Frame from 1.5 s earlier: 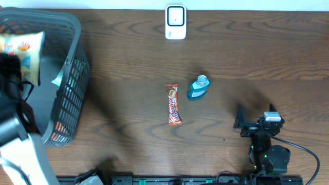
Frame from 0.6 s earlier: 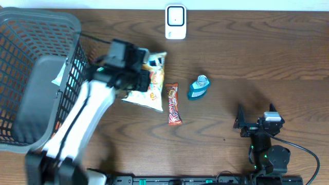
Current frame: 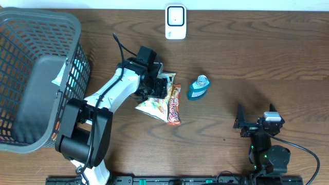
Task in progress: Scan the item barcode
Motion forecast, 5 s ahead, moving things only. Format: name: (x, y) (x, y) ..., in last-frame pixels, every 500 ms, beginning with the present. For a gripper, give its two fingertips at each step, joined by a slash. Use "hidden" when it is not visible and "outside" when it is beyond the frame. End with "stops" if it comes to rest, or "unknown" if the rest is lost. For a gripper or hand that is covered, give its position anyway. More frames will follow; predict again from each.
small orange packet: (57, 131) (58, 131) (60, 131) (61, 131) (61, 131) (61, 131) (61, 131) (52, 125) hidden (147, 51) (168, 63)
robot's left gripper: (149, 93)/(167, 95) (126, 46)/(155, 49) (10, 74)/(34, 46) (33, 110)/(33, 86) (57, 126)/(53, 108) (62, 129)/(58, 112) (58, 133)/(57, 130) (52, 121)/(52, 119) (8, 60)/(7, 57) (111, 48)/(113, 47) (189, 68)/(191, 69)

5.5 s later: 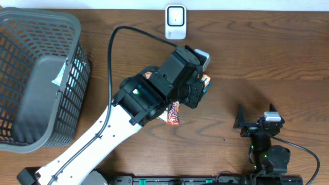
small orange packet: (203, 83) (189, 100) (188, 108) (194, 109) stops
robot's left gripper: (198, 85)/(200, 86) (183, 99)/(185, 98) (190, 98)/(191, 97) (192, 108)/(196, 99) (191, 111)/(201, 94) (176, 87)/(194, 73) (73, 39)/(105, 25) outside/(11, 57) (35, 91)/(41, 65) (47, 94)/(58, 72) (52, 82)/(69, 68)

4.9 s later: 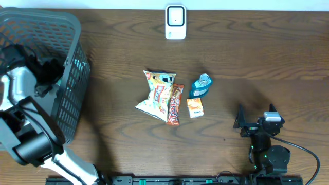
light teal wipes packet: (68, 75) (67, 75) (65, 74) (63, 73) (74, 67) (94, 56) (124, 53) (185, 80) (200, 105) (205, 107) (212, 107)
blue mouthwash bottle: (200, 87) (200, 87) (200, 87) (200, 87) (200, 87) (200, 87) (200, 87) (200, 87) (201, 87) (204, 87) (212, 89)
robot's left gripper: (51, 86)/(66, 69) (52, 71)/(76, 68) (55, 69)/(78, 70) (70, 68)/(72, 68) (54, 74)/(55, 74) (36, 47)/(38, 46) (132, 48)/(134, 48) (187, 75)/(189, 76) (194, 103)/(196, 103) (204, 102)/(206, 102) (214, 107)/(216, 107)

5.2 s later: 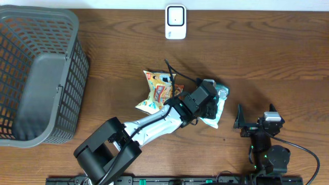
light teal wipes packet: (214, 107) (212, 105) (209, 104) stops
blue mouthwash bottle: (215, 90) (215, 76) (214, 61) stops
robot's left gripper: (213, 107)/(215, 107) (207, 99)/(209, 99) (201, 99)/(213, 99) (200, 89)/(223, 92) (162, 54)/(189, 57) outside (67, 3)/(115, 13) (19, 45)/(77, 50) (11, 96)/(71, 101) (33, 129)/(91, 140) (74, 138)/(122, 164)

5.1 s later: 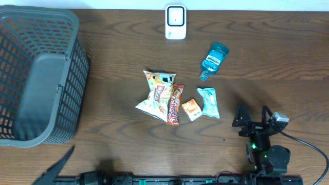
light teal wipes packet: (209, 103) (209, 103) (209, 103) (209, 103) (209, 103) (209, 103) (209, 103) (209, 103) hidden hidden (214, 106)
robot's left gripper: (77, 145)/(125, 172) (84, 171)/outside outside outside (44, 129)/(95, 136) (75, 99)/(110, 105) (89, 101)/(118, 106) (94, 108)/(121, 112) (96, 113)/(122, 117) stops
robot's right gripper: (240, 103)/(262, 106) (223, 111)/(240, 106) (211, 124)/(224, 113) (208, 129)/(220, 116) (207, 130)/(218, 117) (207, 129)/(218, 118) (215, 111)/(232, 114) (195, 97)/(219, 96) (199, 95)/(218, 94) (204, 100)/(219, 99) (217, 101)/(218, 100)

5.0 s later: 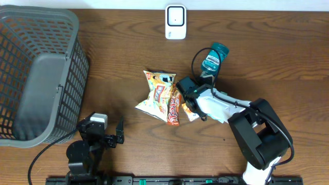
light teal wipes packet: (214, 106) (198, 109) (185, 111) (180, 112) (183, 120) (187, 127) (185, 102) (183, 77) (180, 68) hidden hidden
robot's right gripper: (217, 101)/(218, 100) (194, 106)/(194, 106) (173, 109)/(173, 109) (170, 109)/(170, 109) (168, 117)/(168, 117) (176, 128)/(176, 128) (173, 90)/(173, 90) (178, 70)/(178, 70) (168, 53)/(168, 53) (164, 24)/(164, 24) outside

